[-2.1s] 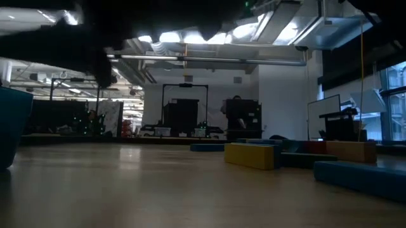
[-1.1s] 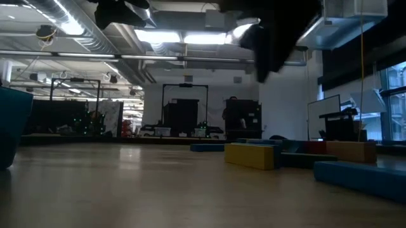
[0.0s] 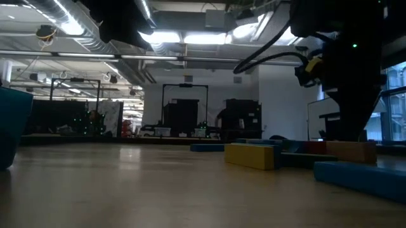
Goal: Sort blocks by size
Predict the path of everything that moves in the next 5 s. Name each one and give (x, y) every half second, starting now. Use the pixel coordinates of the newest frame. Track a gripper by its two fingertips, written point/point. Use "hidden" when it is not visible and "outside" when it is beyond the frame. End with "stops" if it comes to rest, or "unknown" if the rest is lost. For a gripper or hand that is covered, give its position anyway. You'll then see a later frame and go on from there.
tan wooden block: (351, 152) (351, 152) (302, 117) (250, 79) (143, 46) hidden hidden hidden hidden hidden hidden
robot's left gripper: (149, 46)/(153, 36) (150, 47)/(153, 37) (150, 47)/(153, 36) (152, 45)/(156, 34) (155, 53)/(160, 45) (155, 54)/(161, 45) (155, 54)/(161, 45) (155, 54)/(161, 45) (155, 54)/(161, 45) (171, 67)/(178, 59) (197, 106)/(206, 103)
robot's right gripper: (354, 141)/(359, 138) (354, 154)/(358, 150) (359, 163)/(361, 162) (253, 79)/(257, 91) (98, 29)/(106, 50) outside outside outside (182, 51)/(177, 81) (277, 26)/(262, 44) (325, 43)/(317, 58)

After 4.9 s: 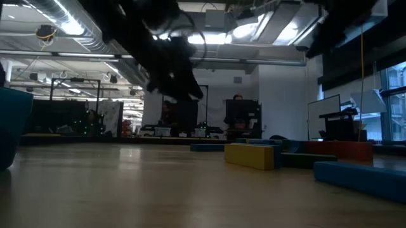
long blue block: (208, 148) (208, 148) (208, 148) (208, 148) (209, 148) (240, 95) (276, 44) (278, 38) (280, 32) (280, 32) hidden
robot's left gripper: (193, 102)/(202, 98) (208, 127)/(216, 128) (205, 137)/(213, 141) (203, 148)/(210, 152) (206, 151)/(211, 153) (246, 91)/(250, 85) (272, 51)/(276, 35) (273, 47)/(278, 29) (275, 42)/(279, 23) (275, 41)/(279, 23) (274, 46)/(280, 20)
robot's right gripper: (320, 40)/(312, 54) (323, 70)/(317, 84) (324, 76)/(317, 89) (323, 72)/(316, 86) (320, 66)/(313, 82) (325, 27)/(313, 50) (333, 29)/(310, 39) (313, 18)/(294, 19) (301, 24)/(286, 23) (298, 24)/(293, 23) (321, 37)/(313, 38)

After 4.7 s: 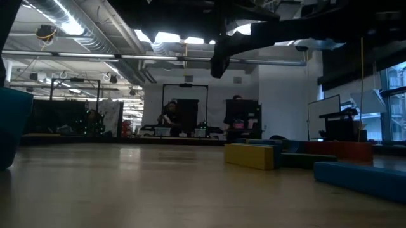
long blue block: (364, 181) (364, 181) (364, 181) (364, 181) (364, 181) (364, 181) (364, 181) (364, 178) (363, 175) (363, 172) (377, 96)
robot's left gripper: (275, 42)/(280, 22) (274, 46)/(279, 21) (274, 46)/(279, 22) (274, 46)/(279, 23) (272, 53)/(275, 37) (315, 18)/outside (402, 123)/outside (384, 158)/(380, 170) (373, 196)/(363, 217) (359, 203)/(357, 209) (405, 103)/outside
robot's right gripper: (301, 21)/(296, 21) (357, 31)/(346, 36) outside outside outside outside outside outside outside outside outside

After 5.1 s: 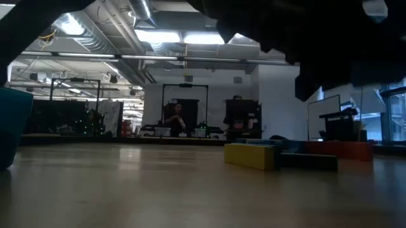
long blue block: (381, 71) (373, 41) (378, 26) (383, 26) (388, 25) hidden hidden hidden hidden hidden hidden
robot's left gripper: outside (386, 46)/(394, 25) (388, 26)/(395, 5) (391, 20)/outside outside (352, 85)/(361, 66) (348, 91)/(354, 74) (348, 108)/(350, 104) (314, 145)/(314, 145) (309, 167)/(310, 169) (308, 168)/(308, 169)
robot's right gripper: outside outside outside/(393, 22) outside/(387, 21) outside outside outside outside outside outside outside

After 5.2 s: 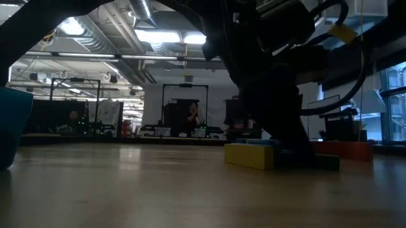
long dark green block: (310, 161) (333, 98) (354, 44) (362, 27) (368, 15) (377, 14) hidden hidden hidden hidden hidden
robot's left gripper: (310, 167)/(311, 168) (341, 90)/(343, 78) (368, 40)/(370, 23) (377, 22)/(379, 4) (384, 11)/outside (393, 16)/outside (354, 58)/(358, 27) (309, 50)/(311, 27) (257, 26)/(253, 3) (202, 36)/(199, 17) (164, 64)/(163, 50)
robot's right gripper: outside outside outside/(372, 14) outside/(372, 13) (392, 4)/(373, 7) outside outside outside outside (350, 79)/(349, 86) (346, 120)/(352, 123)

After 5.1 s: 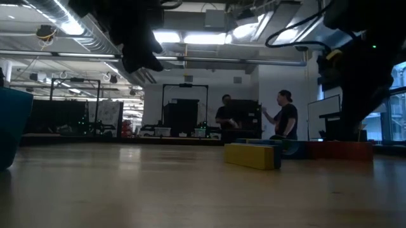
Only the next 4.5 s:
red-orange arch block: (352, 151) (352, 151) (355, 151) (355, 127) (328, 66) (299, 23) (281, 4) (278, 2) (276, 1) hidden
robot's left gripper: (162, 69)/(161, 55) (169, 63)/(167, 47) (169, 64)/(168, 48) (169, 64)/(168, 48) (200, 26)/(194, 11) outside outside outside outside outside
robot's right gripper: (346, 124)/(352, 128) (352, 140)/(358, 142) (354, 159)/(360, 158) (358, 145)/(358, 145) (322, 79)/(322, 82) (284, 10)/(283, 17) outside/(273, 8) outside/(268, 5) outside/(264, 2) outside

